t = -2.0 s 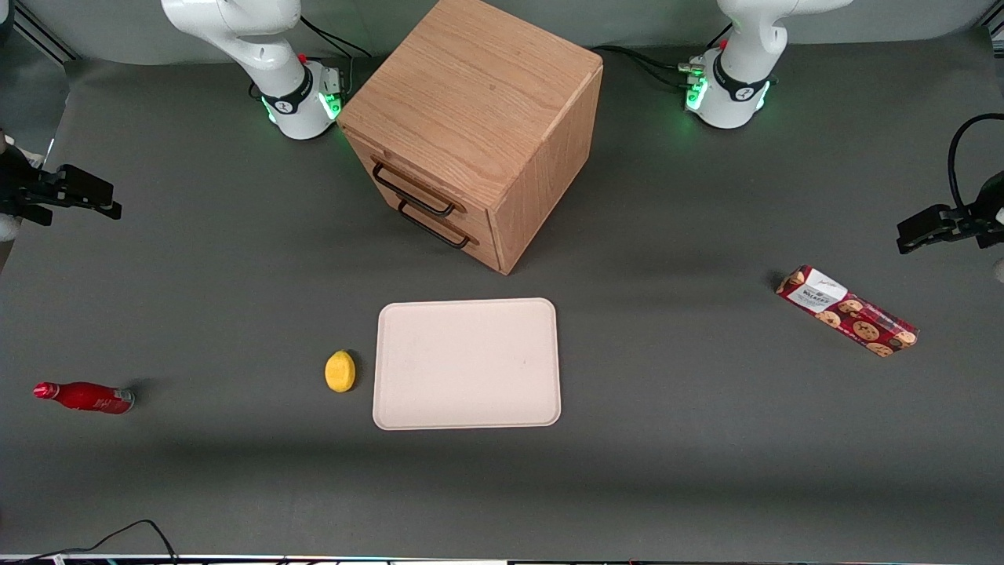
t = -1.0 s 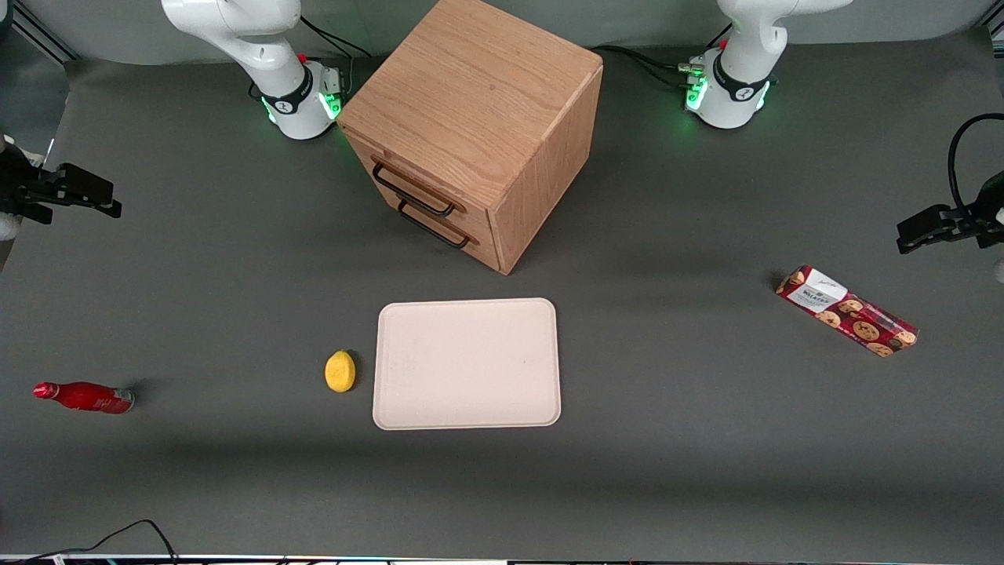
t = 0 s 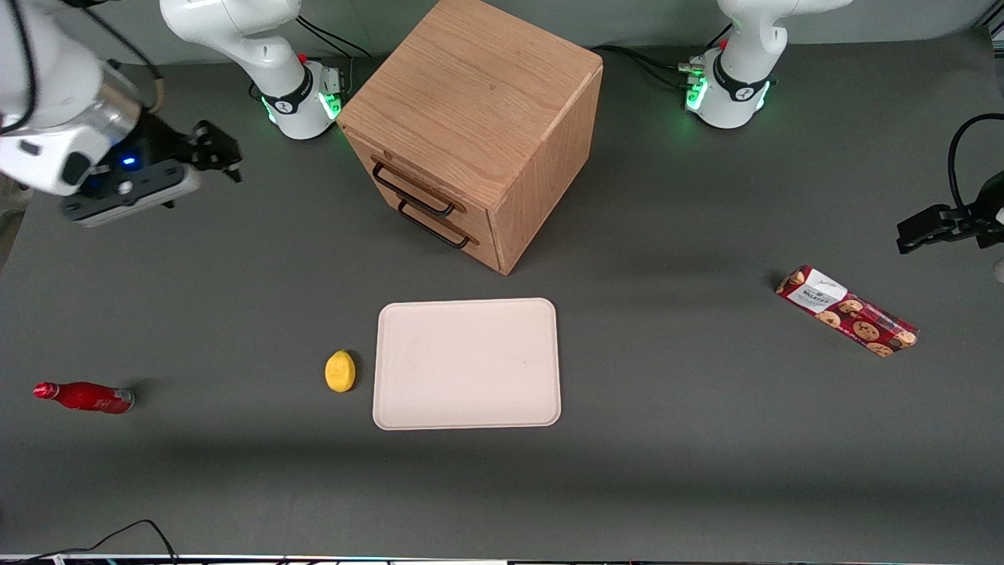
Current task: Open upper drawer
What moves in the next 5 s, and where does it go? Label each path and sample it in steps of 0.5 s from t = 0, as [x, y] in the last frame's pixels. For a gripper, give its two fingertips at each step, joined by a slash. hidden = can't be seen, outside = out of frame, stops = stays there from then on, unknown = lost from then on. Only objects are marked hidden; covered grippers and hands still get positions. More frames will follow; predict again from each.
gripper: [175, 201]/[236, 178] [270, 180]/[322, 145] [307, 188]/[355, 152] [334, 205]/[378, 170] [350, 220]/[391, 188] [369, 221]/[407, 188] [378, 217]/[414, 184] [382, 218]/[417, 185] [383, 222]/[416, 190] [379, 227]/[413, 195] [371, 237]/[404, 204]

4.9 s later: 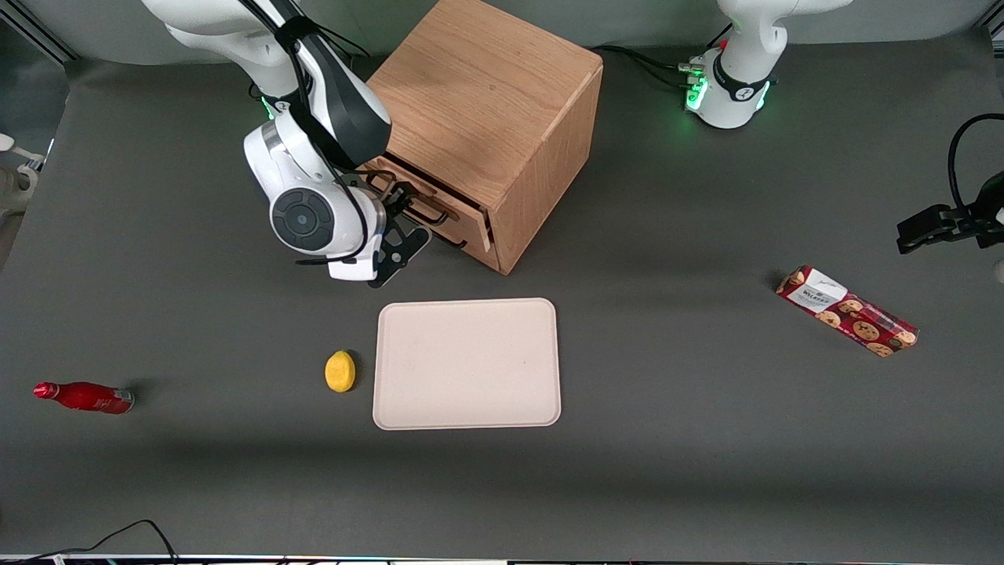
upper wooden drawer with black handle: [453, 146] [445, 155] [436, 170] [427, 181] [417, 195] [408, 207] [397, 223] [390, 232] [386, 238] stops
gripper: [374, 234]/[407, 202] [368, 244]/[401, 211] [358, 266]/[389, 230] [350, 281]/[379, 245] [339, 297]/[368, 259] [327, 311]/[355, 273] [314, 328]/[341, 288] [307, 337]/[334, 297] [302, 342]/[330, 302] [301, 346]/[329, 305] [283, 336]/[314, 292]

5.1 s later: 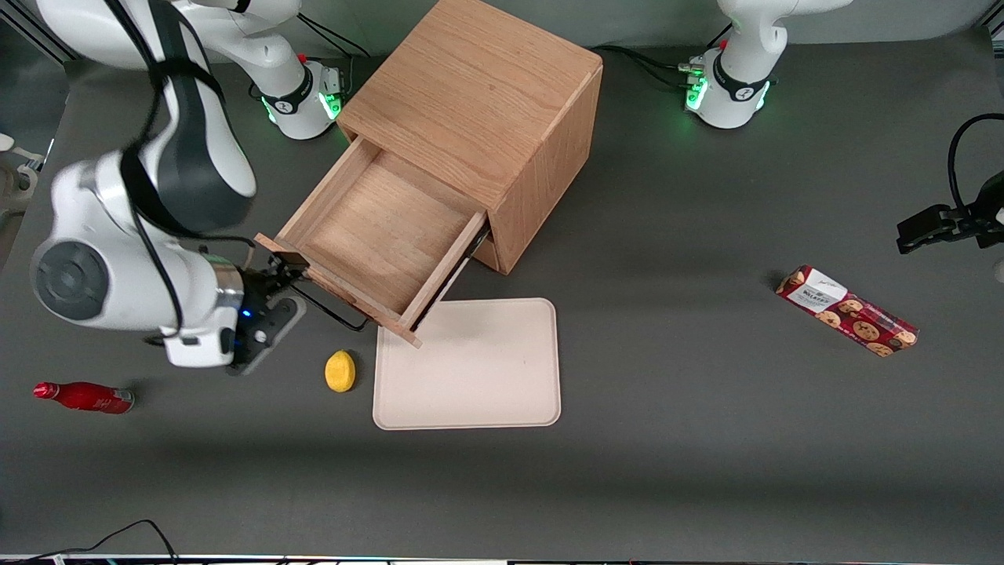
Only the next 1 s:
gripper: [270, 320]/[306, 279] [202, 275]/[257, 249] [96, 266]/[157, 259]

